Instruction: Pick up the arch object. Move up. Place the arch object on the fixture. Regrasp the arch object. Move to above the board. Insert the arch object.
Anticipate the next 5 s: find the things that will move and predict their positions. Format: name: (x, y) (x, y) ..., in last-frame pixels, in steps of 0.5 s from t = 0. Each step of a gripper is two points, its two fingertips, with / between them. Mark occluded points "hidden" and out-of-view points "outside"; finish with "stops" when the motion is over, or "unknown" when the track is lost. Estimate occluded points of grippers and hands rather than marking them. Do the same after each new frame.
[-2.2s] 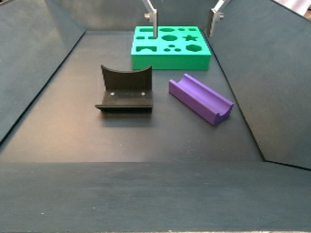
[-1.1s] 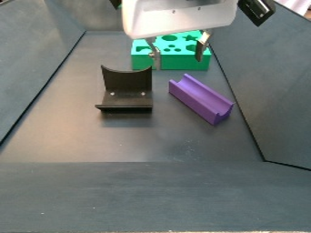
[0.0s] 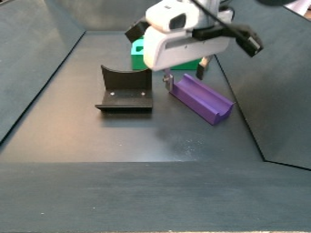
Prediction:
purple arch block: (201, 99) (201, 99) (201, 99) (201, 99) (202, 95) (205, 85) (209, 66) (213, 46) (210, 34) (180, 41) (158, 37)
gripper: (170, 88)/(196, 79) (169, 96)/(193, 86) (177, 92)/(188, 87) (178, 92)/(189, 87) (178, 92)/(189, 87) (179, 78)/(191, 74) (181, 62)/(193, 58) (183, 40)/(197, 37) (181, 28)/(197, 25) (160, 32)/(178, 32) (145, 28)/(163, 28)

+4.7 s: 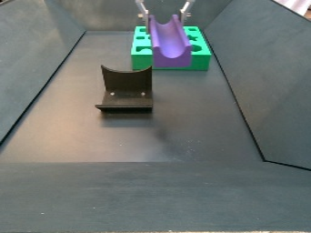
purple arch block: (170, 42) (151, 34) (136, 35) (129, 34) (130, 38) (131, 61) (127, 72) stops
gripper: (154, 32)/(172, 32) (139, 22)/(157, 22) (124, 17)/(141, 18) (119, 14)/(136, 14) (119, 14)/(136, 14) (121, 41)/(137, 40) (115, 55)/(143, 55) (108, 36)/(144, 37) (104, 9)/(143, 10) outside outside

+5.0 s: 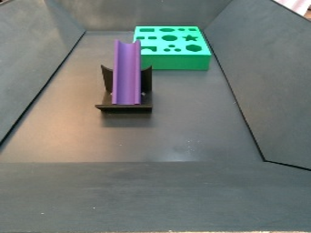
purple arch block: (127, 72) (127, 72) (127, 72) (127, 72) (127, 72) (127, 72) (127, 72) (127, 72) (123, 64) (115, 40) (118, 21)
gripper: outside outside outside outside outside outside (106, 31)/(144, 28) (109, 55)/(144, 52) (116, 51)/(132, 50) (108, 27)/(126, 26) outside

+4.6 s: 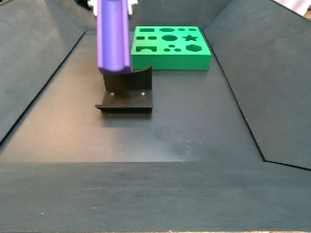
purple arch block: (114, 35) (119, 18) (125, 1) hidden hidden hidden (169, 0) (161, 8) (150, 18) (144, 24) (142, 26)
gripper: (106, 19)/(124, 19) outside outside outside outside outside outside outside (140, 6)/(154, 4) (132, 6)/(146, 4) (133, 6)/(147, 4)

